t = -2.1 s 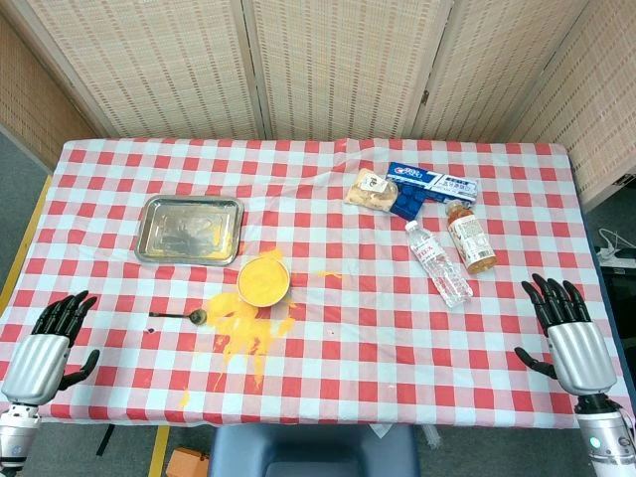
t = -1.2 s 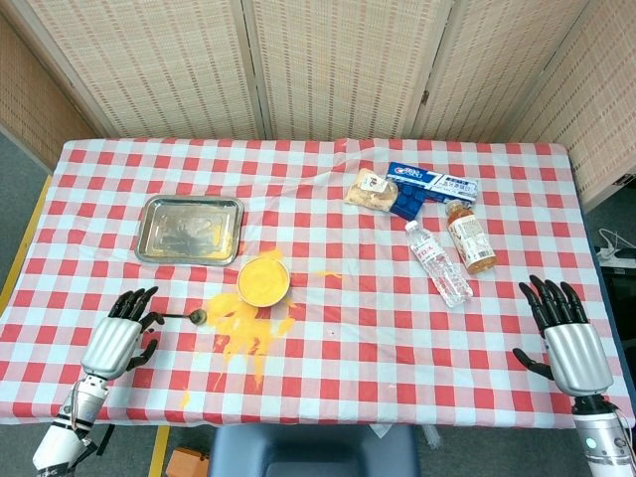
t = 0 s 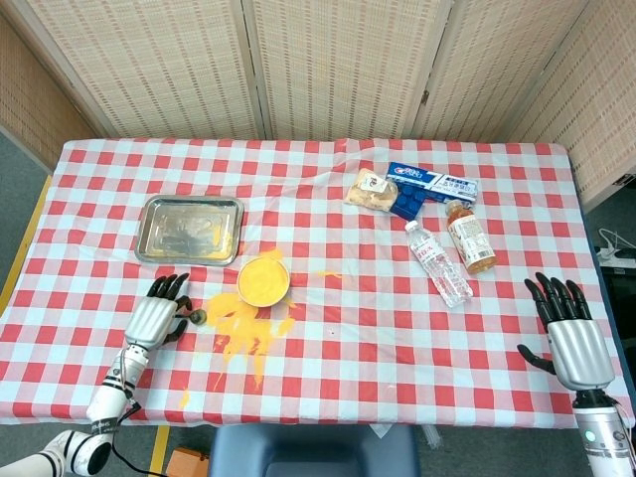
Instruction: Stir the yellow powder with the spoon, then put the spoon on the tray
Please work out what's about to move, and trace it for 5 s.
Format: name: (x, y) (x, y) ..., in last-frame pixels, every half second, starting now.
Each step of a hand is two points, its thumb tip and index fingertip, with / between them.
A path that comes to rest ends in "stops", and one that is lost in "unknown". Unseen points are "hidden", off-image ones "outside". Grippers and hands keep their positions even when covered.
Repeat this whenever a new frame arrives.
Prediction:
metal spoon: (182, 316) (182, 316) (180, 317) (178, 314) (196, 299) (230, 280) (249, 280) (253, 283) (253, 283) (253, 286) (254, 294)
left robot hand: (185, 320)/(190, 307) (183, 319)/(185, 312) (181, 319)/(184, 314) (179, 316)/(182, 311) (196, 301)/(200, 295) (229, 282)/(233, 276) (247, 282)/(252, 272) (247, 282)/(252, 270) (234, 280)/(239, 270) (223, 285)/(229, 277) (225, 303)/(232, 295)

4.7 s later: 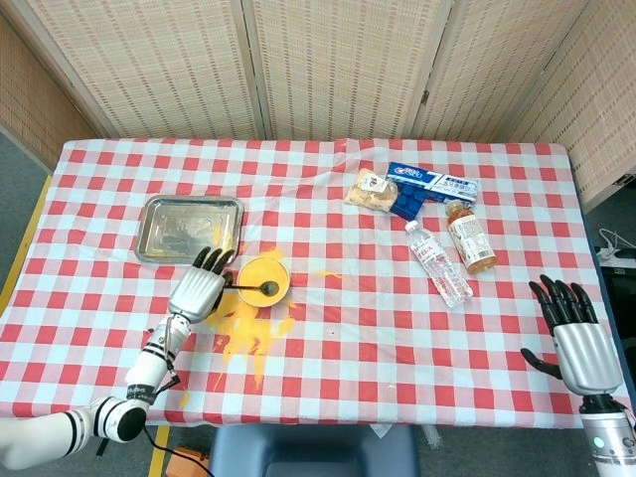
metal spoon: (252, 288) (254, 297) (262, 300) (266, 302) stops
left robot hand: (223, 290)/(229, 283) (227, 312)/(234, 303) (239, 323)/(247, 316) (251, 328)/(259, 317) (252, 332)/(262, 314) (251, 335)/(260, 316) (258, 336)/(264, 325) (264, 333)/(268, 326) (265, 331)/(268, 324) stops

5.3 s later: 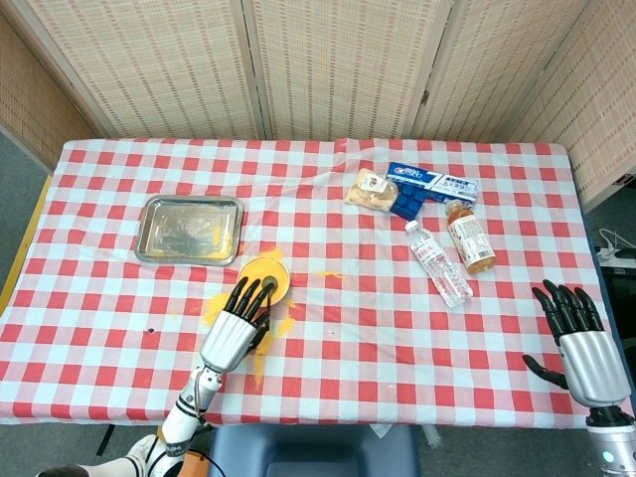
metal spoon: (268, 300) (267, 299) (265, 299) (263, 300) (261, 298) (261, 297) (264, 298) (259, 289) (256, 285) (256, 284) (256, 291)
left robot hand: (266, 326)/(268, 320) (267, 326)/(270, 320) (268, 326)/(270, 320) (268, 326)/(270, 320) (265, 317)/(266, 311) (264, 309)/(263, 303) (269, 309)/(268, 303) (258, 293)/(257, 287) (254, 287)/(253, 282) (254, 288)/(253, 282) (253, 294)/(252, 289)

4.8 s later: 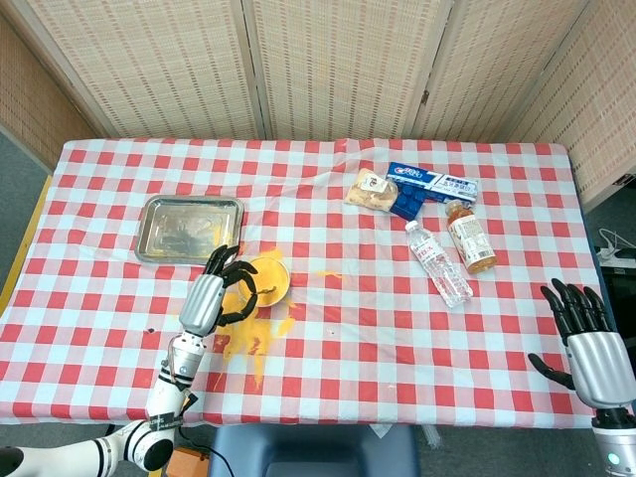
metal spoon: (258, 292) (252, 289) (249, 279) (250, 274) (248, 272) (253, 280) (252, 283) (249, 273) (252, 278) (256, 290) (261, 288)
left robot hand: (255, 296)/(254, 291) (248, 291)/(247, 286) (243, 279)/(241, 273) (245, 277)/(244, 272) (243, 275)/(242, 270) (249, 285)/(248, 280) (248, 285)/(247, 280) (244, 276)/(243, 271) (248, 282)/(247, 277) (250, 291)/(249, 286) (253, 290)/(252, 285)

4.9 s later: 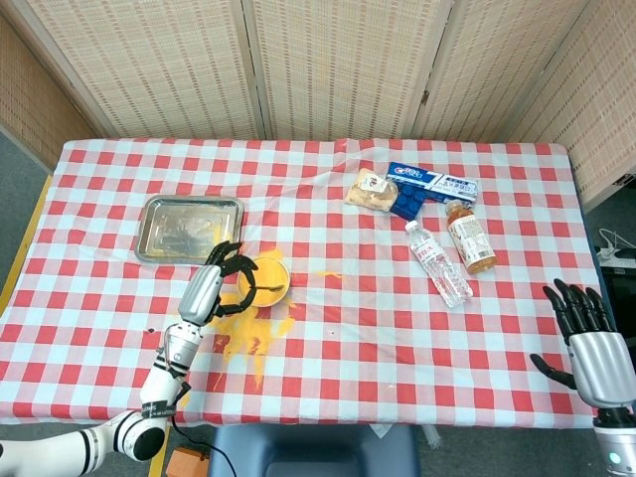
metal spoon: (261, 288) (258, 286) (255, 281) (252, 273) (253, 274) (253, 280) (230, 259) (201, 235) (198, 228) (206, 227) (209, 226)
left robot hand: (254, 290)/(253, 285) (249, 287)/(248, 282) (244, 280)/(243, 275) (240, 272)/(239, 267) (242, 276)/(240, 271) (241, 282)/(240, 277) (218, 261)/(217, 256) (190, 237)/(189, 231) (187, 228)/(185, 223) (189, 229)/(184, 206) (174, 267)/(169, 223)

